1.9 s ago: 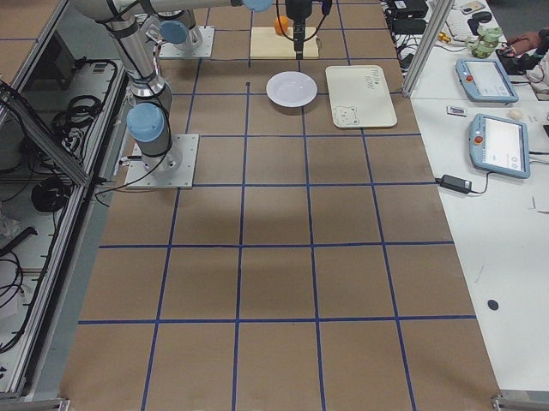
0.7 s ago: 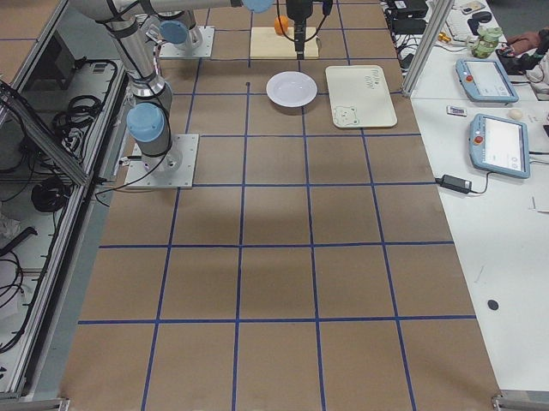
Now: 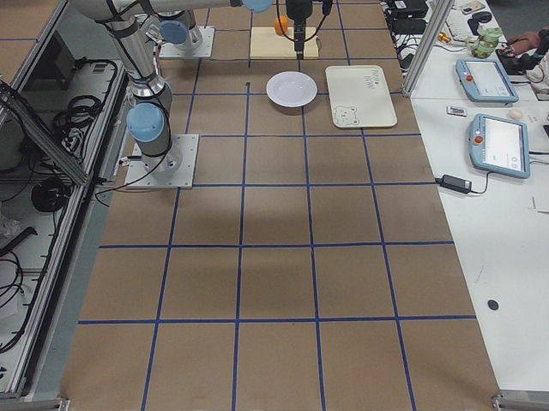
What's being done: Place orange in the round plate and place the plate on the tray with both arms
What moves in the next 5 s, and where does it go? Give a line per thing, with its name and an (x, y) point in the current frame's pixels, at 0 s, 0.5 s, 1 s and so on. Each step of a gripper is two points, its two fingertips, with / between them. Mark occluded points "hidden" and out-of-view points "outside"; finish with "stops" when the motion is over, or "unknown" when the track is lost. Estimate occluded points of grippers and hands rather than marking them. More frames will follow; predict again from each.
orange: (281, 25) (281, 25) (281, 25) (281, 25) (281, 25) (281, 25) (285, 24) (288, 28) (289, 43) (288, 70) (288, 84)
robot's left gripper: outside outside outside (285, 2)/(284, 14) (280, 13)/(278, 24) (280, 19)/(277, 30) (279, 25)/(277, 33) (285, 25)/(284, 32) (284, 43)/(288, 51) (284, 75)/(290, 82) (284, 79)/(292, 90)

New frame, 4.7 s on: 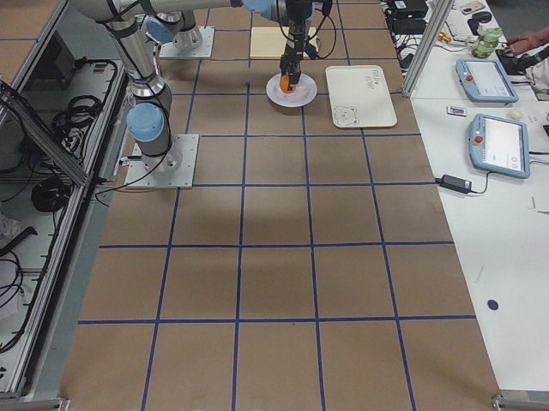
robot's left gripper: (282, 82)/(289, 90) (290, 70)/(297, 81) (299, 24)/(301, 35) outside/(293, 2) outside stops
robot's right gripper: (301, 43)/(300, 59) (303, 48)/(302, 64) (309, 58)/(307, 76) (308, 78)/(306, 98) (299, 89)/(296, 109) (296, 91)/(293, 111) (294, 92)/(291, 112) (291, 95)/(288, 114) (290, 97)/(288, 110) (289, 101)/(288, 105) (291, 100)/(291, 102)

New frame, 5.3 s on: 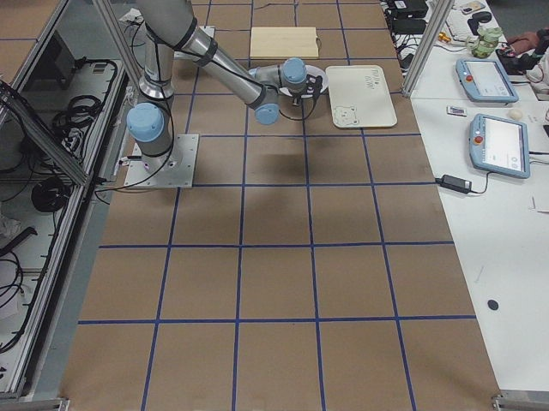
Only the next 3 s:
white round plate: (303, 81) (333, 79) (355, 80) (358, 86) stops
robot's right gripper: (299, 95)/(299, 97) (329, 88)/(329, 89) (353, 94)/(353, 95) (354, 97)/(353, 102) (360, 97)/(354, 114) (349, 88)/(345, 104) (312, 49)/(307, 65)

